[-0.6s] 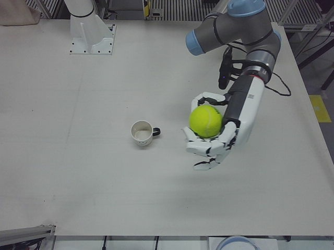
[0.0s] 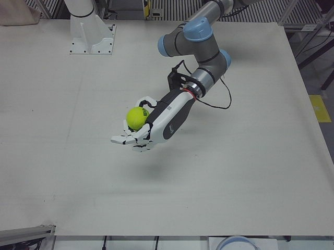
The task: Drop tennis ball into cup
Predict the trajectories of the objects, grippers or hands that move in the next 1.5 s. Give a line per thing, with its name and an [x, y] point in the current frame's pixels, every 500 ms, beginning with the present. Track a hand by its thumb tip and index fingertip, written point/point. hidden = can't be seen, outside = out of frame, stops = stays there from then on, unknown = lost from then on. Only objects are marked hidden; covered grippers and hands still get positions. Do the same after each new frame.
yellow tennis ball: [138, 119] [137, 118] [137, 118] [139, 127]
five-fingered robot hand: [136, 107]/[125, 121] [134, 108]/[125, 120] [131, 109]/[125, 120] [127, 108]/[118, 132]

